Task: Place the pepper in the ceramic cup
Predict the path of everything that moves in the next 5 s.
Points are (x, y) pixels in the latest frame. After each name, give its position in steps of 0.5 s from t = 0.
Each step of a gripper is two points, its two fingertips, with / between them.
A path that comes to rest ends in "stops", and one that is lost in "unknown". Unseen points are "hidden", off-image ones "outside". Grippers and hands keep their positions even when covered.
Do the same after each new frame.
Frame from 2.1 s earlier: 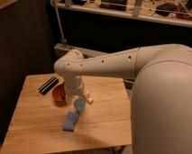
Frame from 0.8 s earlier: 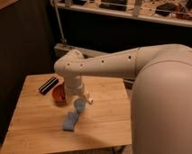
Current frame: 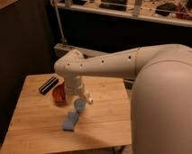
robot's right gripper: (68, 102)/(87, 100) (66, 98)/(84, 96) (61, 94)/(79, 91) (56, 92)/(73, 90) (52, 92)/(68, 89) (54, 93)/(69, 90) (55, 92)/(71, 90) (55, 92)/(71, 89) (55, 92)/(70, 89) (57, 92)/(67, 91) (61, 91)/(62, 91)

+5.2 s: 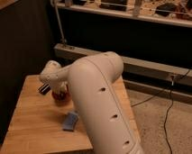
robot's right gripper: (60, 92)/(62, 91) (60, 91)/(61, 91) (59, 90)/(60, 89) (56, 93)/(64, 91) (52, 93)/(70, 88) (57, 92)/(76, 88) (60, 91)/(79, 88) (61, 91)/(81, 89) (64, 91)/(77, 89) (64, 92)/(77, 91) (62, 92)/(76, 91)

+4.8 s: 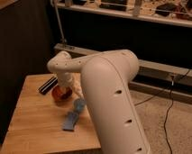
dark red pepper: (66, 95) (66, 95) (65, 95) (64, 95) (62, 95) (62, 95) (62, 95) (63, 93) (63, 91) (65, 89) (68, 86)
robot's right gripper: (63, 92)/(76, 91) (61, 92)/(74, 91) (58, 92)/(72, 90) (57, 92)/(71, 90) (60, 93)/(68, 91) (60, 93)/(68, 92) (63, 92)/(65, 92) (64, 91)/(65, 91) (64, 90)/(65, 89) (66, 88)/(67, 88) (69, 83)/(71, 83)

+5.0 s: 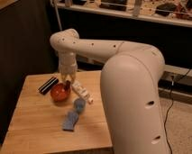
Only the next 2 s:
dark red pepper: (68, 86) (71, 90) (74, 96) (76, 98) (79, 100)
robot's right gripper: (69, 83)/(71, 83) (73, 87)/(74, 87) (76, 93)/(77, 93) (78, 95)/(80, 95) (81, 97)/(82, 97)

